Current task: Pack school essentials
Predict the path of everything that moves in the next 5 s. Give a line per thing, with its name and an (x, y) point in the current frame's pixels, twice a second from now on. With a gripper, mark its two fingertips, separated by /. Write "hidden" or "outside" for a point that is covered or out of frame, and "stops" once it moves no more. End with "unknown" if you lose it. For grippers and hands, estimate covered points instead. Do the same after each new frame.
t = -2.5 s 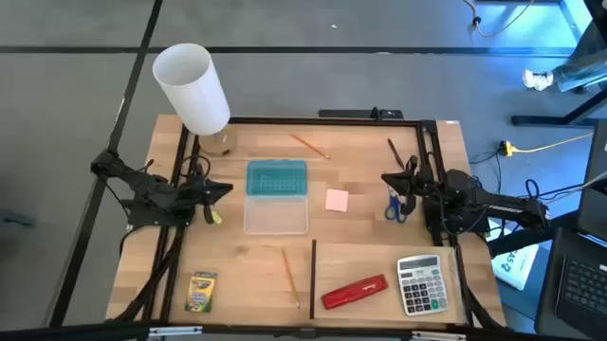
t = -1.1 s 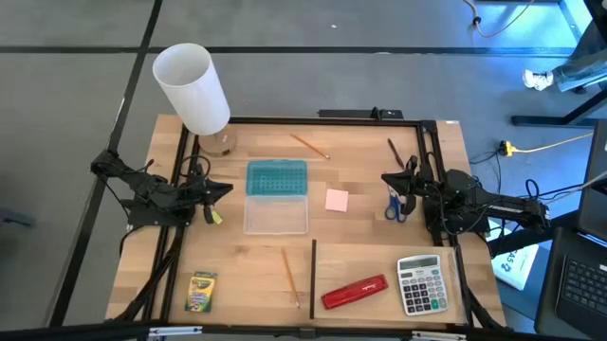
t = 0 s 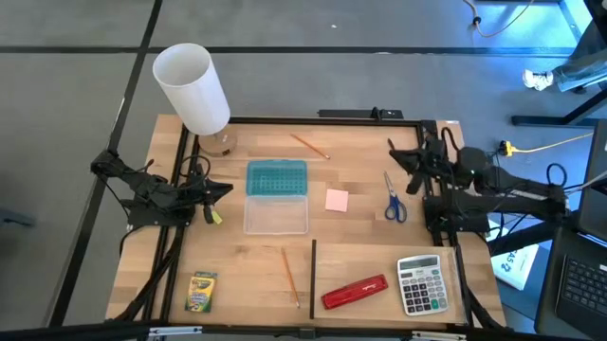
robot's left gripper: (233, 187)/(234, 188) (233, 186)/(234, 188) (225, 173)/(225, 175) (236, 167)/(236, 169) (249, 176)/(250, 178) (256, 174)/(257, 176) stops
robot's right gripper: (387, 152)/(388, 152) (365, 158)/(365, 158) (358, 165)/(359, 162) (374, 171)/(381, 165) (383, 177)/(392, 172) (387, 195)/(397, 194) (381, 207)/(391, 208) (383, 210)/(392, 211) (383, 209)/(393, 210) (381, 212)/(391, 213) (382, 212)/(389, 213)

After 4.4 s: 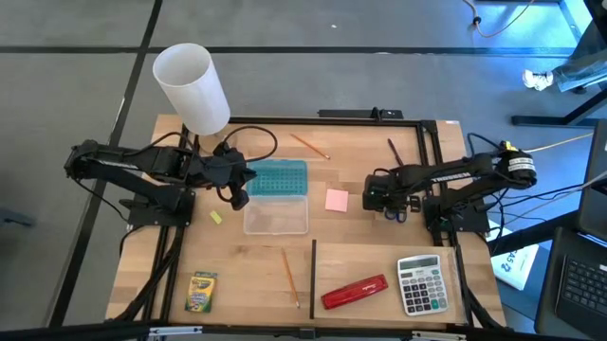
blue-handled scissors: (394, 200) (393, 200) (392, 198) hidden hidden hidden (302, 170) (289, 178) (276, 195) (279, 203) (280, 207)
robot's right gripper: (381, 211)/(391, 212) (381, 212)/(390, 213) (385, 212)/(387, 212) (384, 212)/(386, 211) (377, 205)/(379, 205) (359, 194)/(360, 193) (329, 189)/(330, 187) (301, 191)/(302, 189) (291, 209)/(291, 207) (294, 215)/(295, 213) (295, 218)/(295, 216)

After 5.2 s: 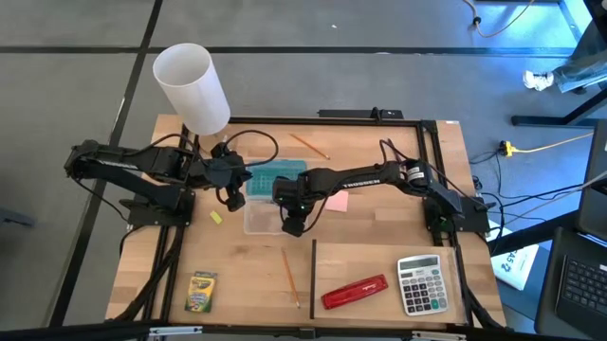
robot's left gripper: (252, 175)/(253, 177) (252, 175)/(253, 177) (252, 175)/(253, 177) (251, 192)/(251, 194) (246, 194)/(246, 196) (246, 194)/(246, 196) (246, 194)/(246, 196) (237, 204)/(237, 205) (217, 229)/(218, 230) (204, 253)/(205, 254) (199, 268)/(200, 269)
robot's right gripper: (295, 218)/(296, 216) (296, 221)/(297, 219) (295, 221)/(296, 219) (296, 223)/(297, 221) (296, 223)/(297, 221) (296, 224)/(297, 220) (295, 224)/(298, 218) (290, 221)/(294, 214) (282, 218)/(284, 210) (283, 231)/(281, 222) (279, 241)/(273, 234)

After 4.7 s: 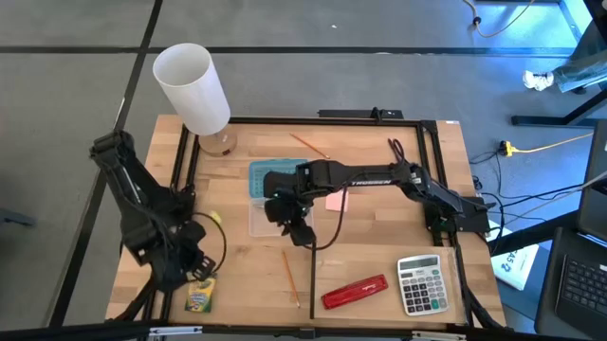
robot's left gripper: (201, 261)/(203, 262) (201, 270)/(202, 271) (195, 271)/(197, 272) (196, 274)/(198, 275) (196, 281)/(198, 282) (191, 279)/(207, 284) (188, 286)/(212, 294) (186, 290)/(211, 298) (187, 291)/(211, 298) (190, 291)/(214, 297) (191, 285)/(215, 292)

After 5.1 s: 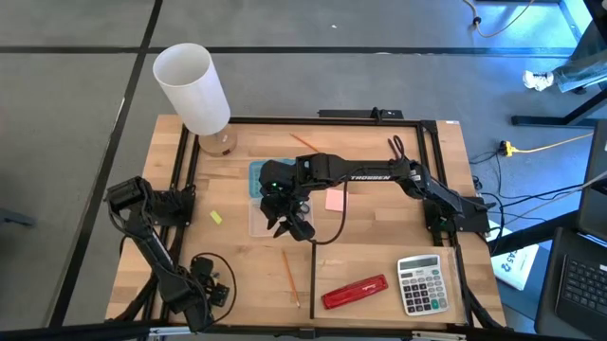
yellow crayon box: (201, 292) (201, 292) (201, 292) (201, 292) (201, 291) hidden hidden hidden hidden (240, 228) (251, 211)
robot's left gripper: (191, 284)/(215, 292) (194, 282)/(218, 290) (196, 281)/(218, 289) (198, 282)/(217, 288) (199, 282)/(218, 288) (205, 277)/(223, 284) (206, 266)/(223, 275) (212, 249)/(227, 261) (223, 235)/(235, 251) (242, 216)/(249, 234) (264, 201)/(266, 221)
robot's right gripper: (275, 237)/(270, 230) (275, 237)/(269, 230) (275, 237)/(269, 230) (275, 237)/(269, 230) (275, 237)/(269, 230) (275, 237)/(269, 230) (275, 237)/(269, 230) (275, 239)/(270, 232) (283, 232)/(280, 223) (299, 206)/(298, 197) (301, 189)/(302, 179)

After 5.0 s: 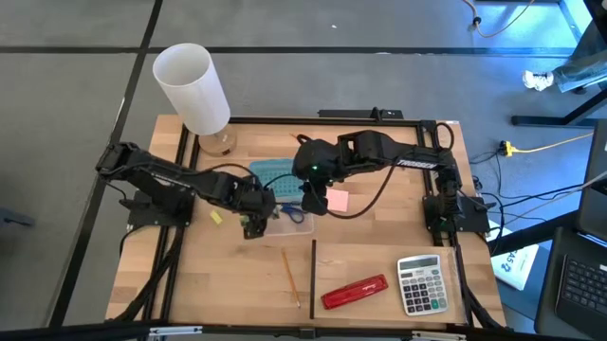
yellow crayon box: (251, 211) (256, 211) (261, 211) stops
robot's left gripper: (264, 201)/(266, 221) (273, 199)/(275, 218) (276, 204)/(275, 223) (277, 207)/(275, 225) (277, 208)/(275, 226) (275, 208)/(273, 227) stops

